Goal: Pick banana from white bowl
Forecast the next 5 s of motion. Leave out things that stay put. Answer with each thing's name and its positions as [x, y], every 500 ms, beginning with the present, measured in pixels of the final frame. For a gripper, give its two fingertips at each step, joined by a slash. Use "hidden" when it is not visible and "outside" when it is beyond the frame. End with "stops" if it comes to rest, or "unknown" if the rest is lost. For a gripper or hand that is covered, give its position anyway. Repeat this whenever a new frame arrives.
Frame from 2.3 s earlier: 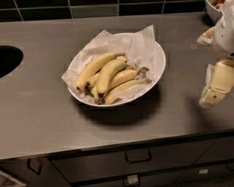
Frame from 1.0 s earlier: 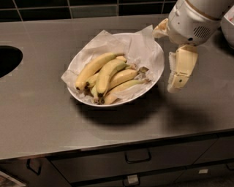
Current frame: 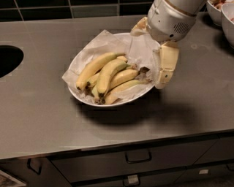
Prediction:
robot gripper: [132, 34]/[158, 87] [109, 35]/[143, 84] [94, 34]/[132, 80] [98, 45]/[120, 75] [97, 50]/[114, 72] [94, 53]/[111, 72] [89, 56]/[106, 75] [86, 55]/[102, 73] [83, 53]/[99, 72] [85, 56]/[100, 75] [86, 59]/[101, 78]

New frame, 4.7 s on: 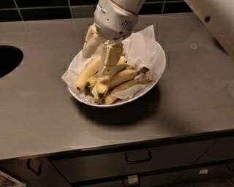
robot gripper: [85, 57]/[100, 76] [87, 60]/[102, 79] [91, 62]/[106, 80] [94, 64]/[110, 81] [97, 65]/[112, 82] [98, 65]/[113, 82] [99, 65]/[114, 81] [99, 65]/[114, 80] [99, 66]/[113, 80] [99, 67]/[114, 81] [100, 69]/[114, 81]

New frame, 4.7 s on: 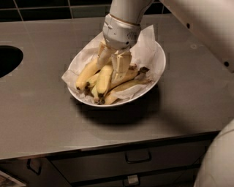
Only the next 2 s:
yellow banana: [109, 74] [108, 74] [108, 73] [108, 70] [107, 68]
robot gripper: [100, 68]/[114, 82] [100, 69]/[114, 81] [102, 67]/[114, 79] [104, 63]/[115, 77] [105, 60]/[117, 75]

